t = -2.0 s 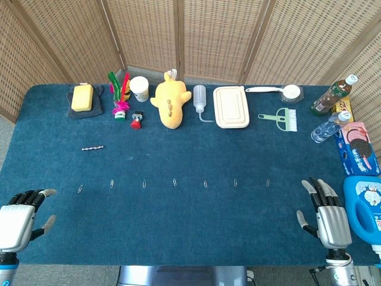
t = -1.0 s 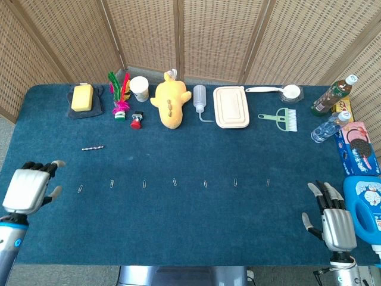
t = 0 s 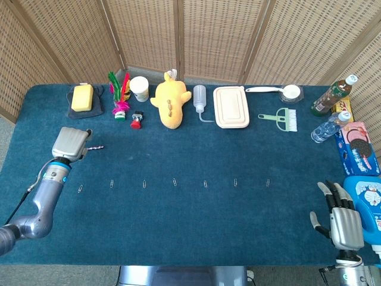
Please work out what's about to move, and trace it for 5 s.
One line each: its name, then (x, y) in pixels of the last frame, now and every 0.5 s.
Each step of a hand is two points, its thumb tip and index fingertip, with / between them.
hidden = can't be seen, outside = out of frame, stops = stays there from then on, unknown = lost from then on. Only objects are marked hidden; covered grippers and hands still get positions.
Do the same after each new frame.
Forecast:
left robot hand: (86, 150)/(90, 132) (92, 149)/(95, 136) (93, 147)/(95, 137) (96, 148)/(98, 141) (96, 150)/(98, 143) (97, 150)/(98, 144) (99, 150)/(100, 145) (99, 150)/(101, 145) (98, 151)/(100, 146) (96, 152)/(98, 147) (95, 152)/(96, 148)

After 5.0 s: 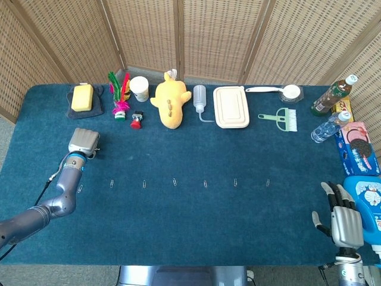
beaded metal magnetic rod: (89, 150) (87, 151) (88, 150) (88, 155) (87, 174) (78, 189) (80, 187) (85, 181) (82, 167) (87, 149) (106, 148)
left robot hand: (95, 152)/(96, 148) (93, 152)/(94, 149) (94, 152)/(94, 147) (95, 157)/(93, 153) (94, 174)/(92, 170) (85, 189)/(82, 185) (87, 186)/(85, 183) (92, 181)/(89, 178) (89, 168)/(87, 164) (92, 151)/(91, 145) (104, 150)/(103, 136)
right robot hand: (314, 212)/(322, 183) (315, 212)/(323, 182) (311, 211)/(318, 182) (307, 211)/(313, 182) (305, 212)/(312, 182) (305, 213)/(311, 183) (307, 214)/(314, 184) (309, 214)/(316, 184) (306, 213)/(312, 183) (308, 214)/(315, 184) (310, 213)/(317, 183)

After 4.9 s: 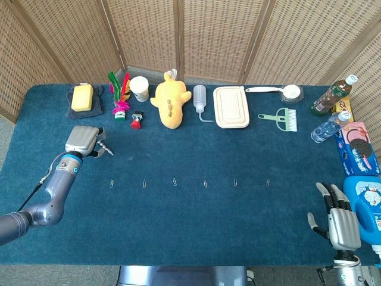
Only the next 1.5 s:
left robot hand: (104, 149)/(104, 138) (96, 162)/(95, 133) (58, 189)/(54, 157) (29, 212)/(20, 178)
right robot hand: (310, 213)/(317, 184) (308, 210)/(313, 179) (300, 207)/(304, 175) (298, 209)/(302, 175)

